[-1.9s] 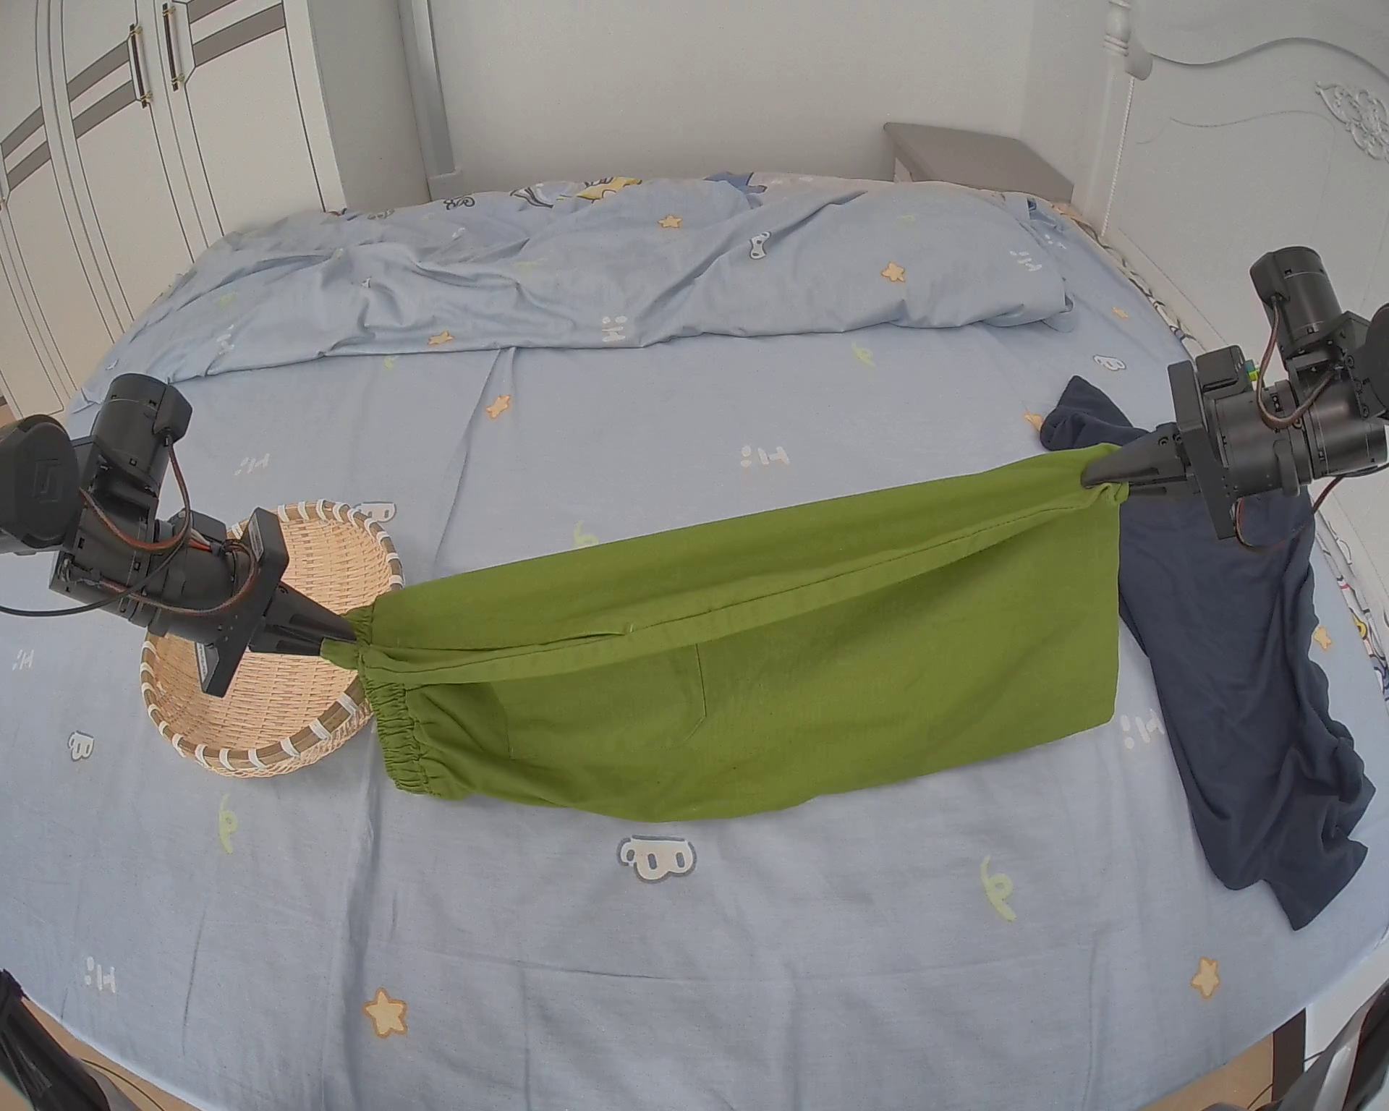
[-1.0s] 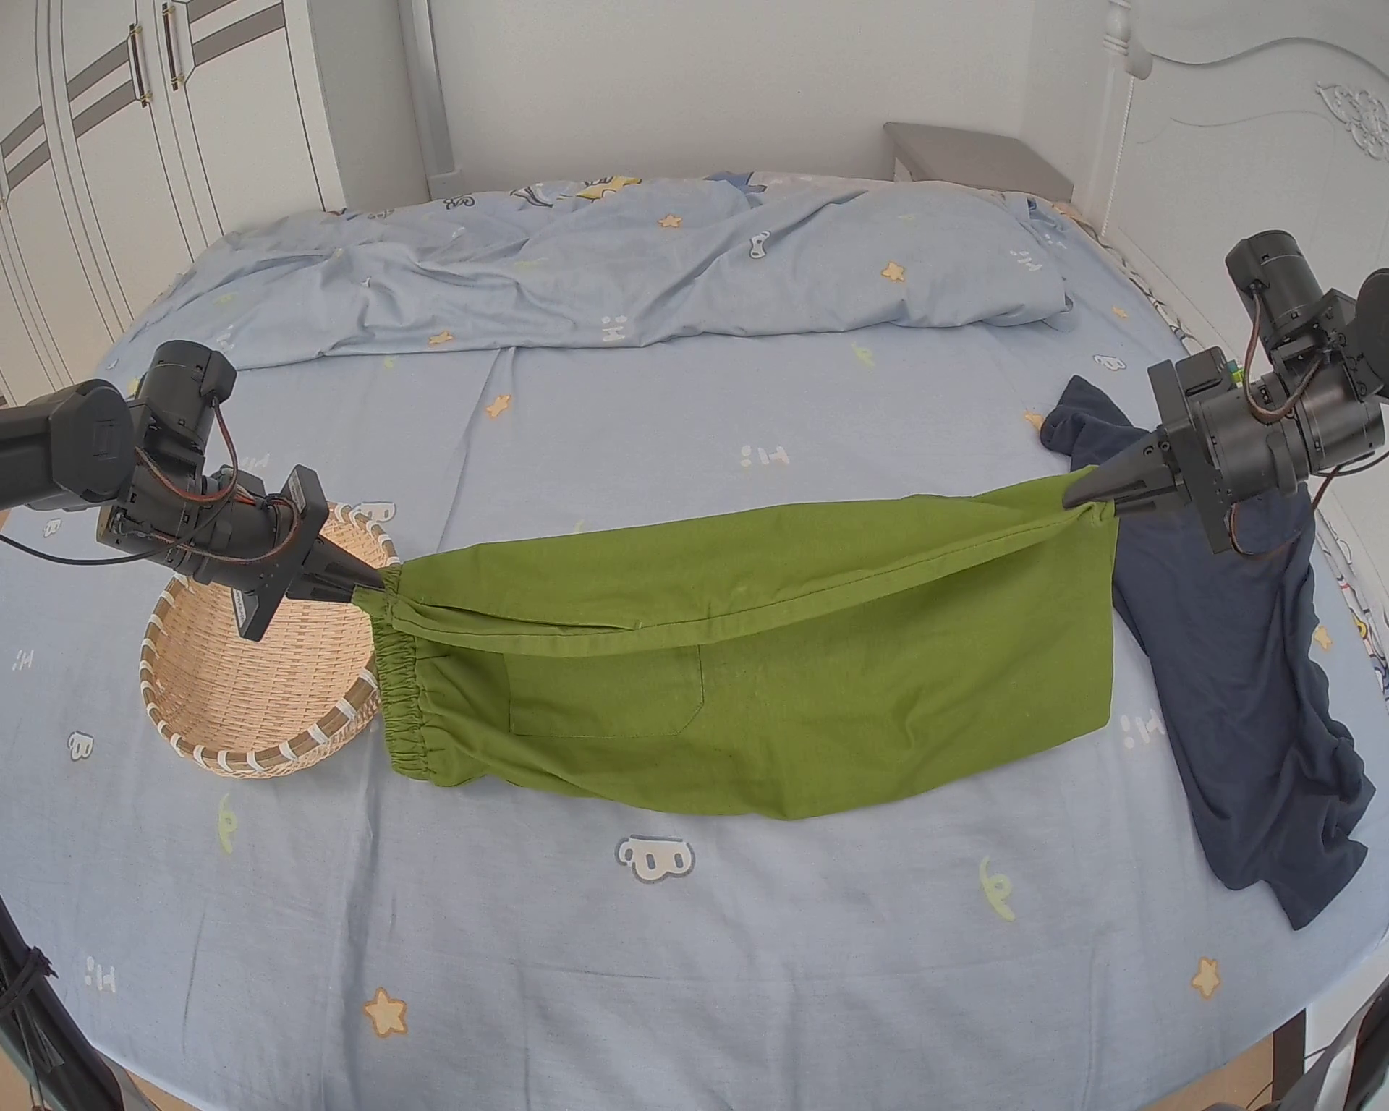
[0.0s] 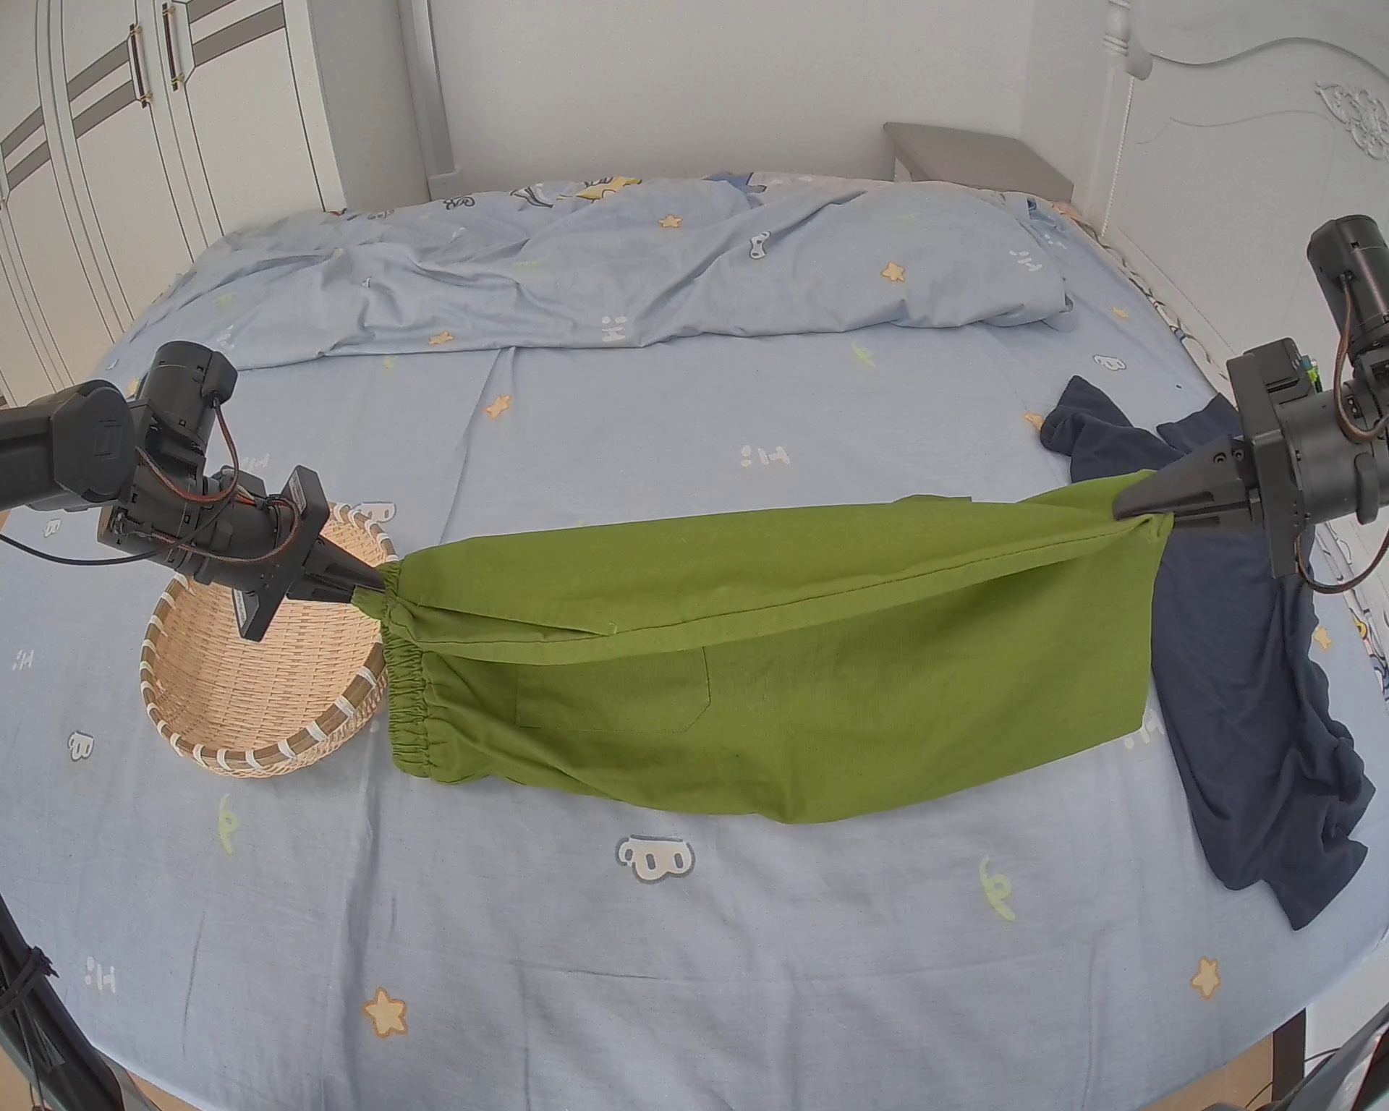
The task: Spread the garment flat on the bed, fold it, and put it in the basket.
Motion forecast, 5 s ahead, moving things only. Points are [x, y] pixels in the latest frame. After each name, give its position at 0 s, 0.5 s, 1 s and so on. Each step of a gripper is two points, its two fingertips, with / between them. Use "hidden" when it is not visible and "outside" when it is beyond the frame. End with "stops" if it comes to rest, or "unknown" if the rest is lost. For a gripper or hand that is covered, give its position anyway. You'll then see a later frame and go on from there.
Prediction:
green shorts: [770, 651] [762, 651] [747, 638] [747, 629] [747, 635] [749, 645] stops
robot's left gripper: [368, 585]/[373, 577] [369, 585]/[374, 577] [371, 574]/[377, 565] [389, 553]/[395, 545] [400, 555]/[405, 547] [401, 569]/[417, 547] [386, 597]/[449, 509] [453, 617]/[530, 533] [511, 613]/[588, 537] [512, 597]/[576, 520] [506, 576]/[570, 490]
robot's right gripper: [1112, 511]/[1116, 519] [1062, 497]/[1066, 504] [1036, 480]/[1040, 485] [1025, 468]/[1029, 474] [1017, 480]/[1021, 485] [1007, 491]/[1011, 497] [973, 484]/[1021, 547] [982, 532]/[1026, 600] [1004, 520]/[1044, 592] [1004, 516]/[1044, 587] [998, 531]/[1039, 598]

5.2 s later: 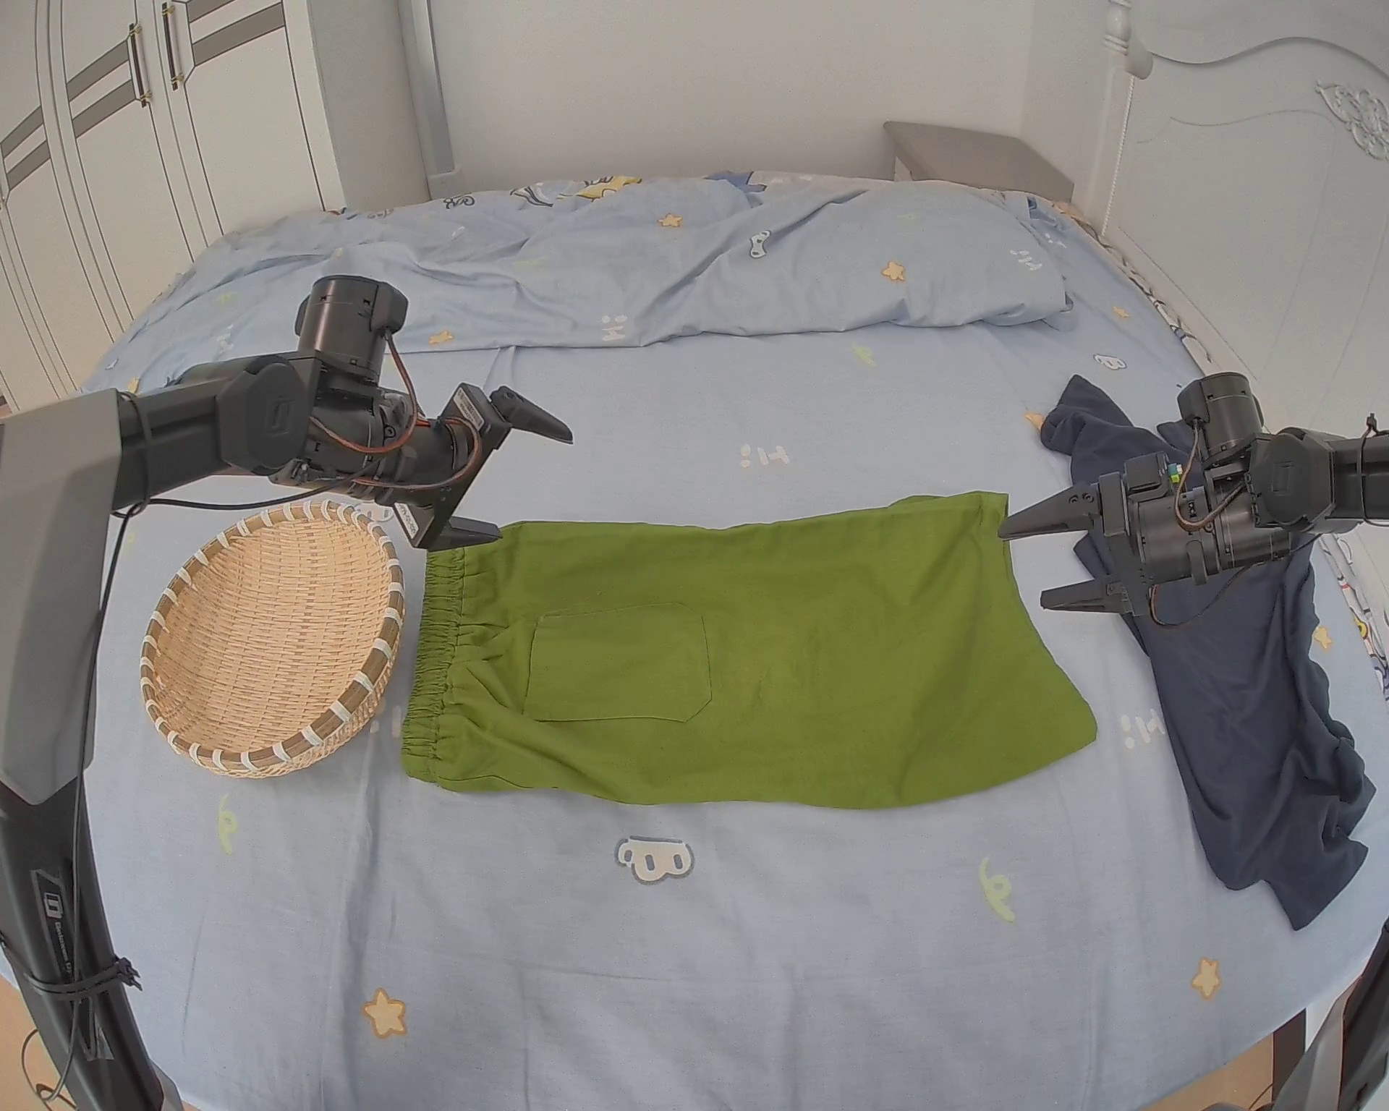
woven wicker basket: [273, 640] [273, 640] [247, 635] [234, 631] [235, 631] [238, 631] [240, 631] [243, 631] [240, 631] [231, 631] [228, 631]
robot's left gripper: [495, 526]/[559, 433] [480, 557]/[543, 473] [406, 617]/[465, 533] [383, 635]/[442, 552] [433, 652]/[505, 595] [407, 676]/[477, 627] [423, 687]/[492, 641] [448, 696]/[507, 645] [471, 685]/[480, 674] [453, 661]/[460, 652] [447, 653]/[454, 644]
robot's right gripper: [996, 537]/[1037, 601] [1003, 530]/[1040, 596] [1006, 526]/[1042, 593] [1005, 529]/[1041, 595] [1001, 533]/[1037, 599] [994, 542]/[1031, 607] [992, 546]/[1029, 610] [992, 546]/[1029, 610] [998, 538]/[1035, 601] [1001, 561]/[1040, 620] [995, 600]/[1034, 654]

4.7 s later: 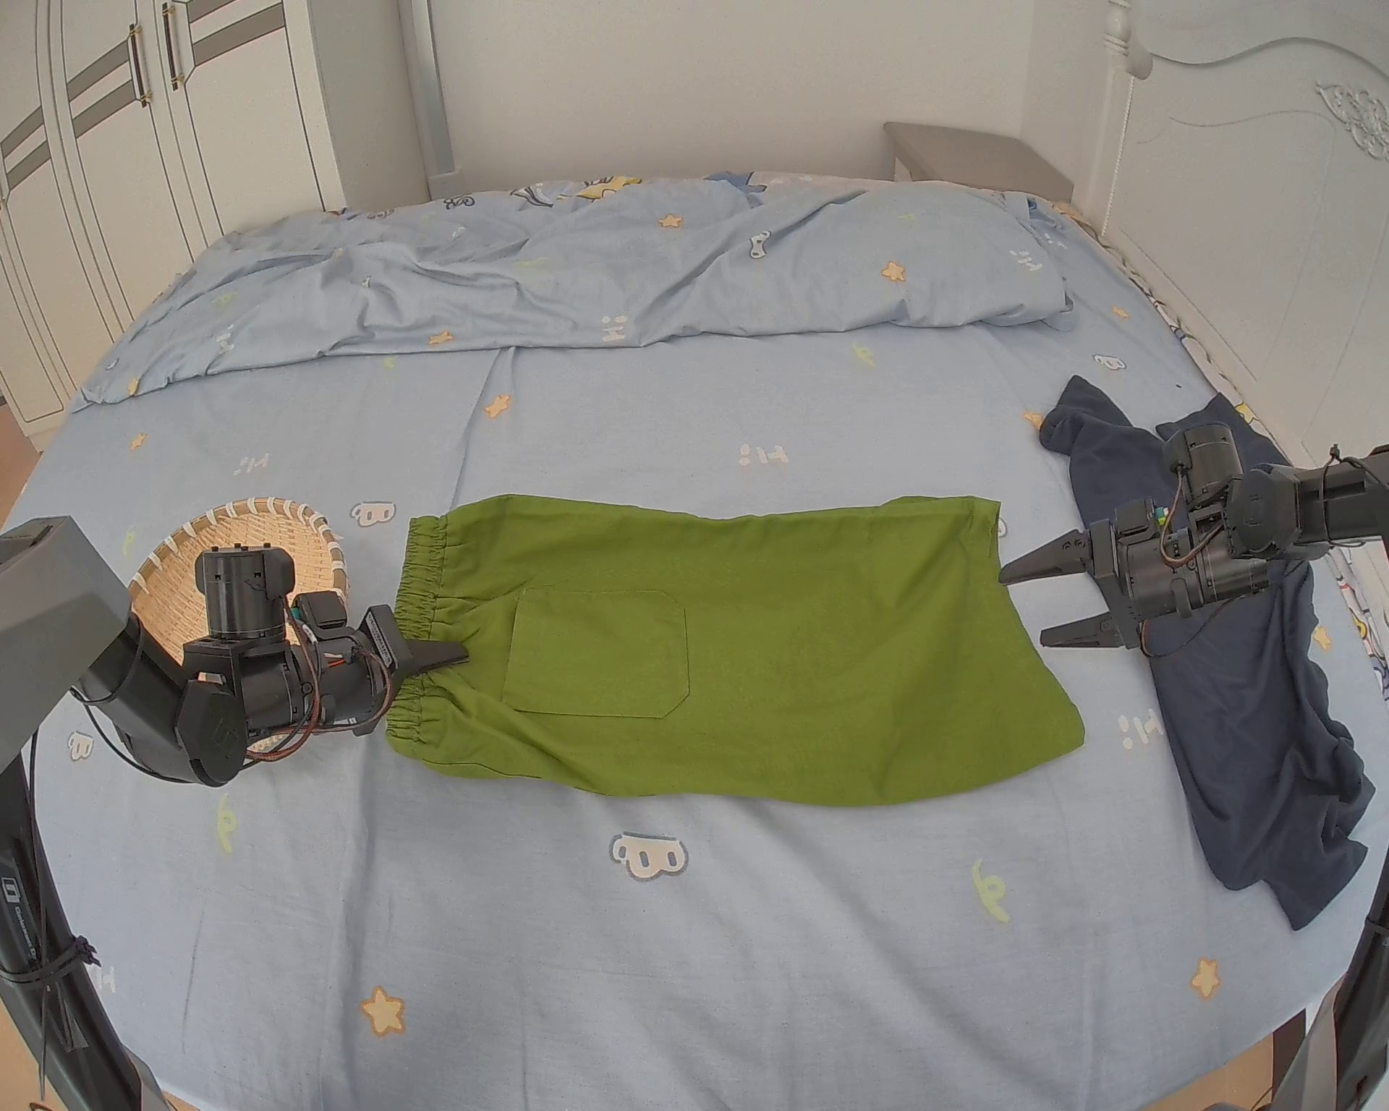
green shorts: [727, 649] [727, 649] [727, 651] [727, 653] [729, 654] [739, 666] [749, 726] [740, 838] [739, 850] stops
robot's left gripper: [446, 654]/[453, 645] [448, 654]/[455, 644] [448, 654]/[455, 645] [449, 654]/[455, 645] [448, 654]/[455, 644] [447, 678]/[454, 669] [422, 739]/[430, 729] [417, 873]/[426, 867] [423, 897]/[431, 892] stops
robot's right gripper: [998, 582]/[1037, 639] [996, 603]/[1035, 658] [973, 632]/[1014, 682] [962, 659]/[1000, 703] [985, 679]/[988, 684] [1024, 676]/[1027, 682] [1068, 731]/[1071, 737] [1044, 857]/[1047, 862] [1047, 824]/[1068, 864] [1071, 761]/[1083, 791] [943, 752]/[967, 775]

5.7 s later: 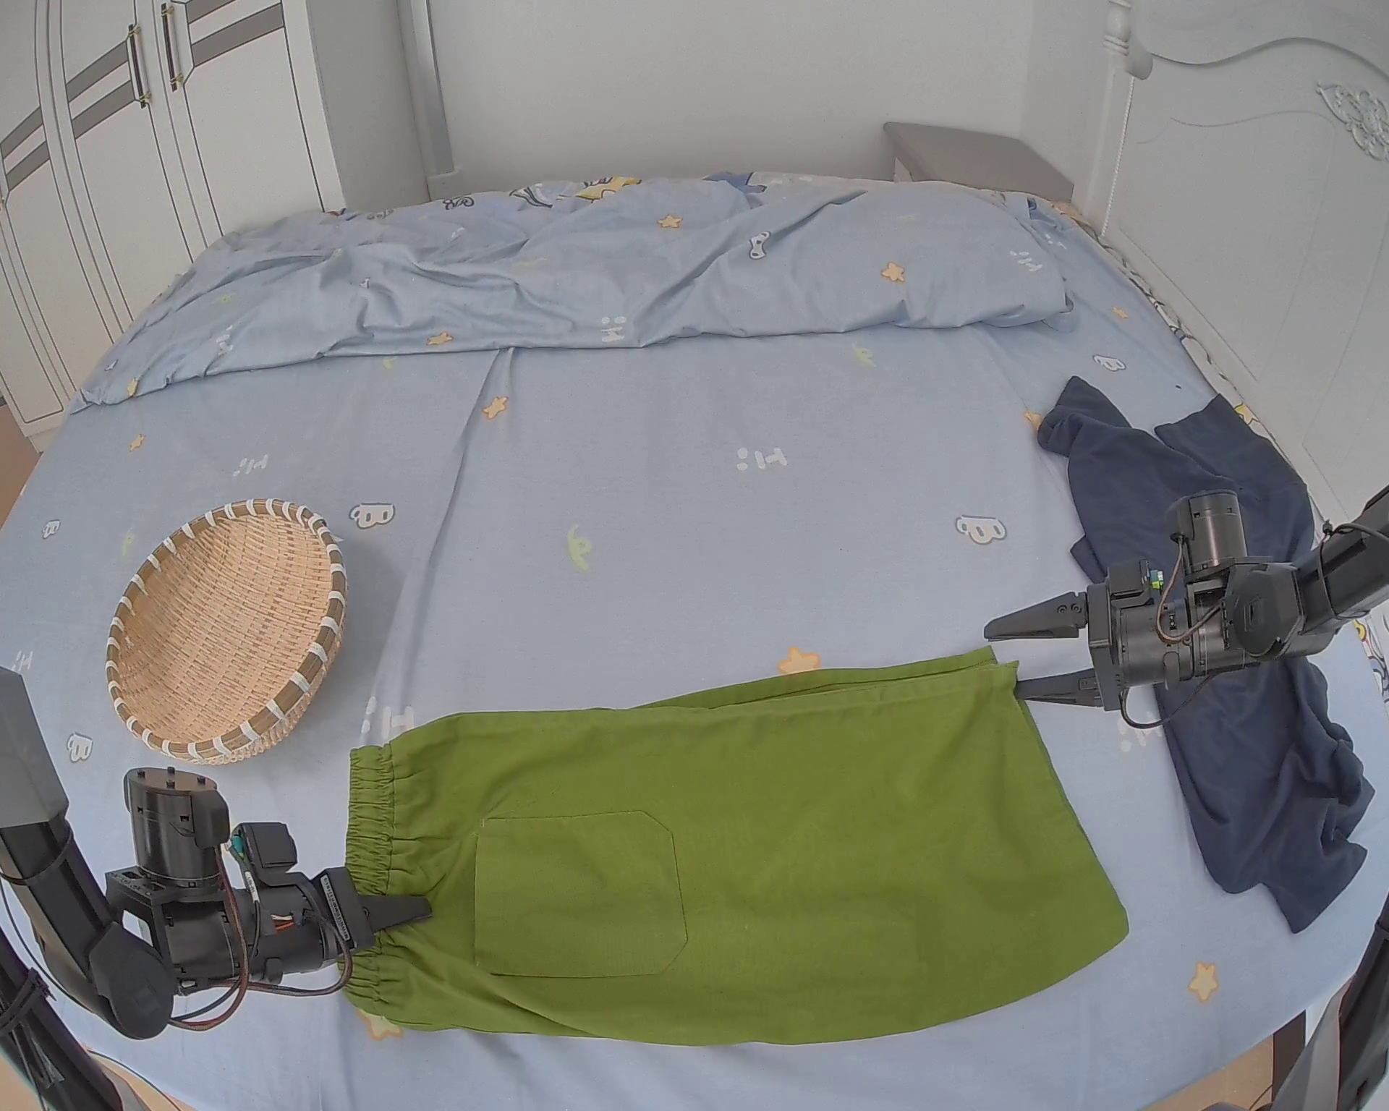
green shorts: [731, 859] [719, 842] [706, 824] [711, 817] [721, 814] [732, 810] [774, 817] [820, 826] [838, 836] [846, 846] [846, 846]
robot's left gripper: [407, 904]/[416, 899] [397, 881]/[408, 877] [379, 813]/[391, 808] [332, 726]/[345, 720] [324, 715]/[339, 711] [498, 688]/[520, 688] [725, 717]/[751, 719] [889, 752]/[916, 753] [902, 760]/[998, 761] [901, 736]/[1059, 704] [673, 752]/[782, 706]
robot's right gripper: [982, 636]/[1011, 690] [1038, 587]/[1063, 650] [1074, 545]/[1095, 615] [1086, 543]/[1107, 614] [1062, 563]/[1084, 633] [1042, 579]/[1066, 648] [1039, 578]/[1065, 646] [1039, 577]/[1065, 645] [1039, 577]/[1065, 646] [1038, 579]/[1064, 647] [1041, 566]/[1064, 637]

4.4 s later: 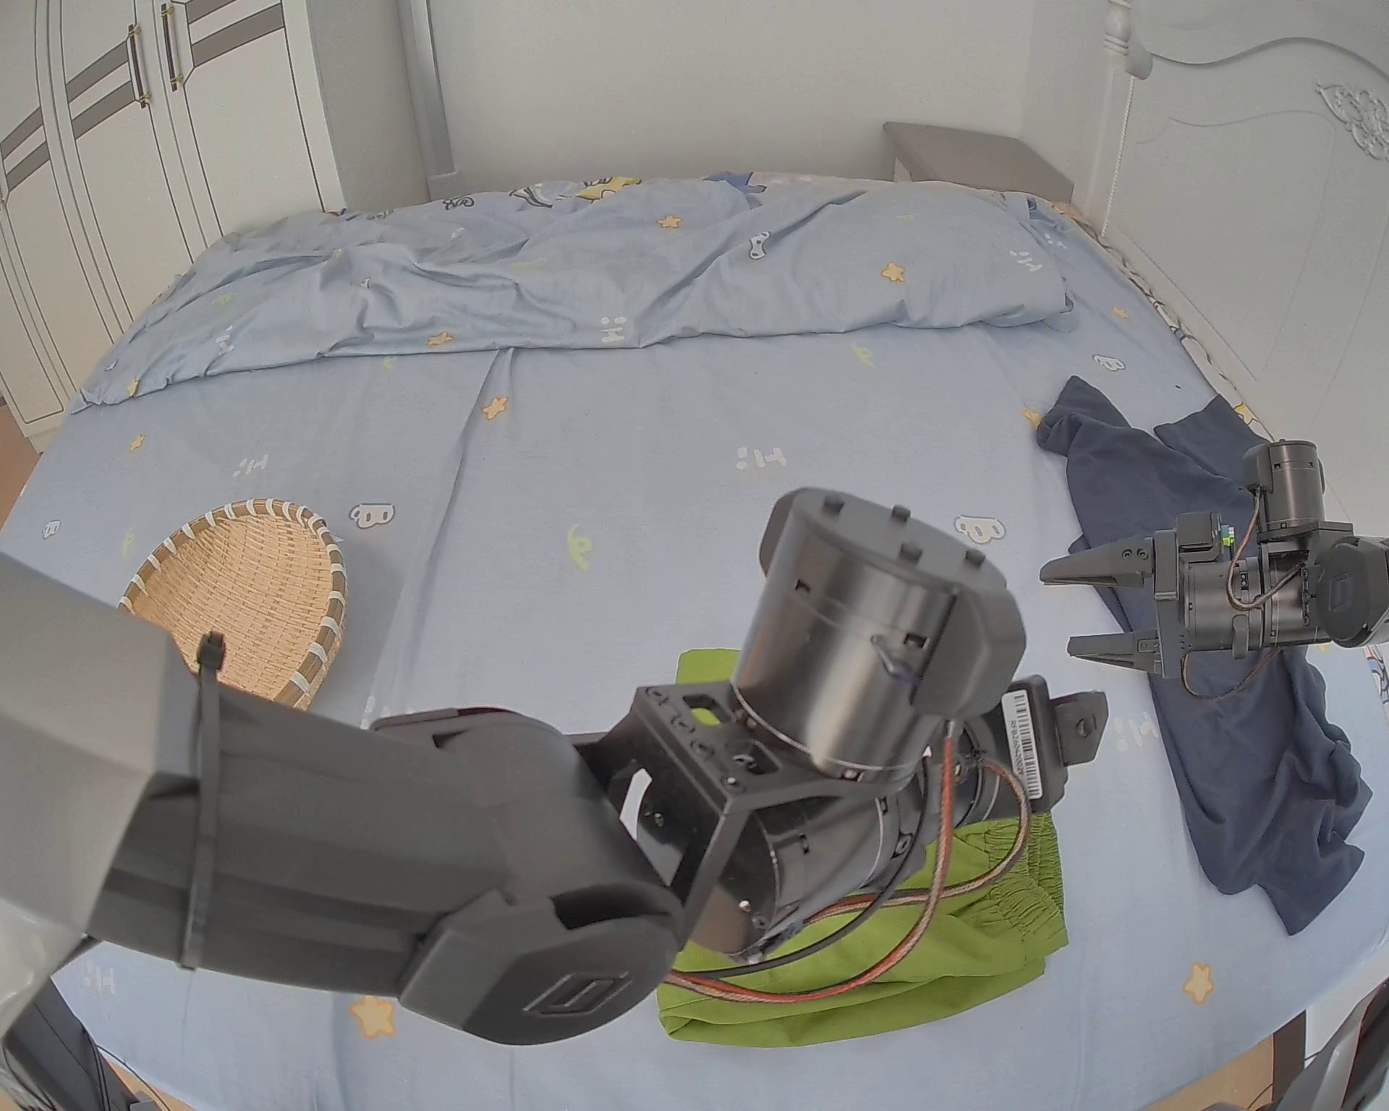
green shorts: [846, 846] [846, 846] [846, 846] [846, 846] [846, 846] [853, 845] [772, 769] [673, 706] [629, 680] [622, 674] [588, 628]
woven wicker basket: [228, 631] [228, 631] [228, 631] [228, 631] [228, 631] [228, 631] [228, 631] [228, 631] [257, 636] [305, 643] [329, 649]
robot's left gripper: [926, 725]/[1089, 692] [723, 753]/[845, 712] [612, 787]/[704, 749] [683, 811]/[776, 782] [711, 834]/[804, 808] [760, 831]/[768, 829] [688, 726]/[697, 722] [605, 638]/[613, 633] [565, 597]/[573, 591] [568, 599]/[576, 593] [597, 630]/[606, 627]

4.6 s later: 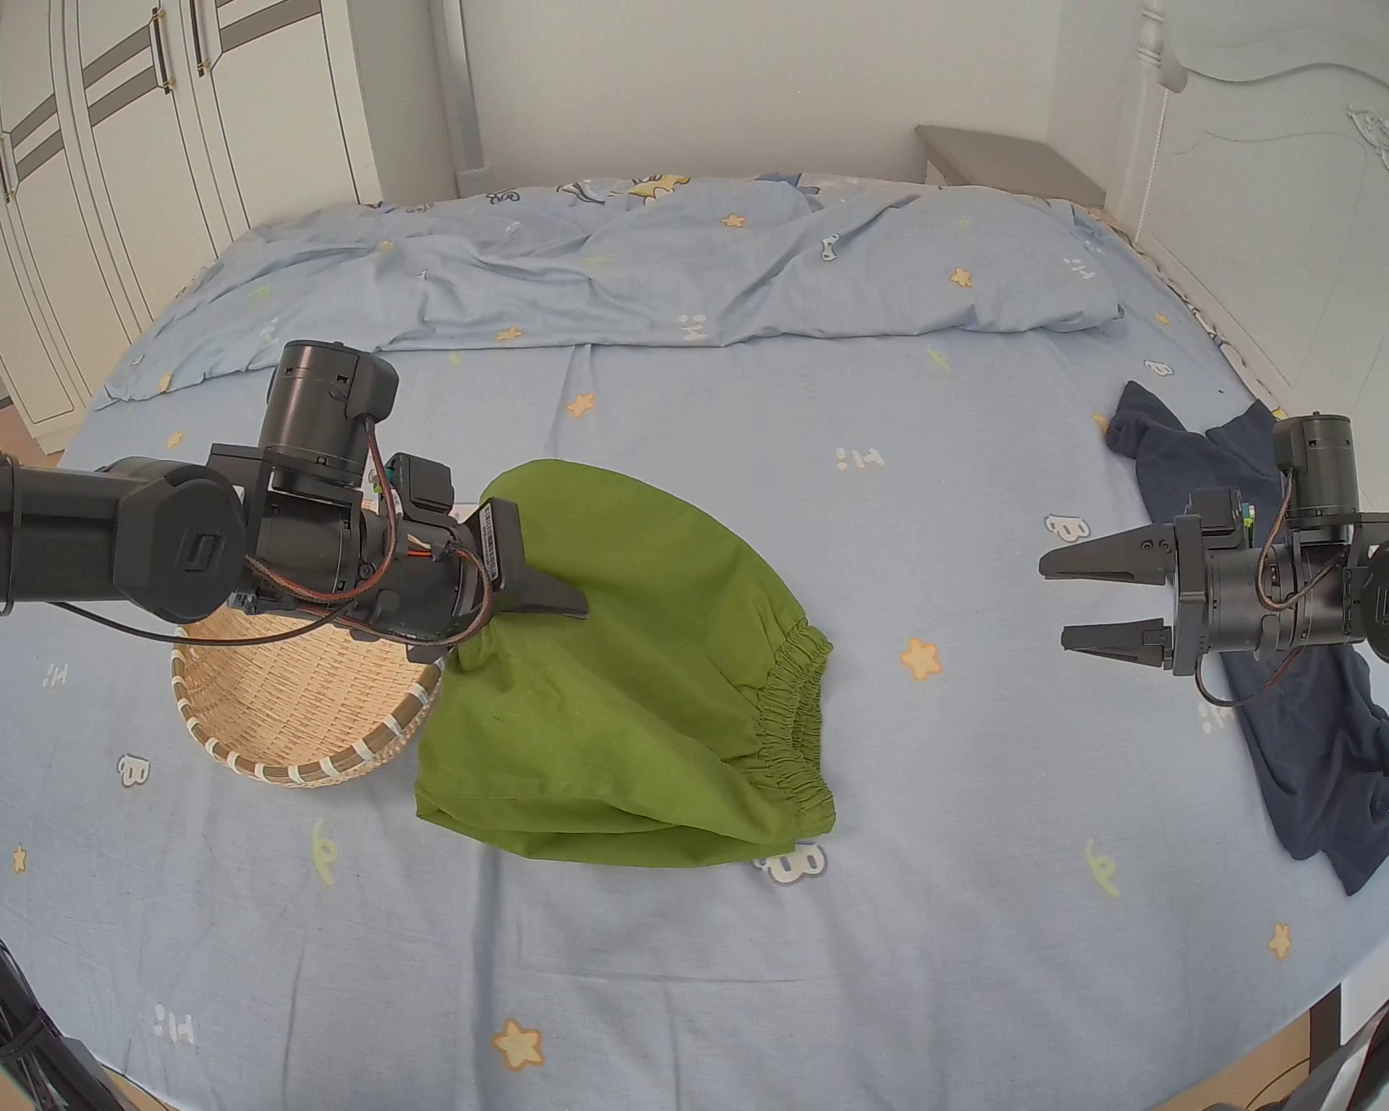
green shorts: [621, 673] [580, 616] [540, 560] [499, 503] [456, 543] [425, 586] [393, 629] stops
woven wicker basket: [315, 644] [332, 650] [349, 655] [367, 660] stops
robot's left gripper: [569, 601]/[578, 596] [608, 624]/[618, 621] [546, 554]/[557, 553] [450, 433]/[459, 431] [336, 391]/[344, 387] [305, 499]/[312, 496] [308, 600]/[315, 597] [312, 655]/[334, 645] [238, 697]/[328, 666] [103, 635]/[193, 599] [19, 863]/[90, 869]
robot's right gripper: [1037, 571]/[1058, 639] [1035, 576]/[1056, 643] [1030, 582]/[1052, 648] [1029, 583]/[1051, 649] [1029, 582]/[1051, 648] [1029, 582]/[1051, 648] [1023, 591]/[1045, 656] [1024, 590]/[1046, 655] [1027, 587]/[1049, 651] [1180, 620]/[1166, 648] [1304, 954]/[1269, 879]

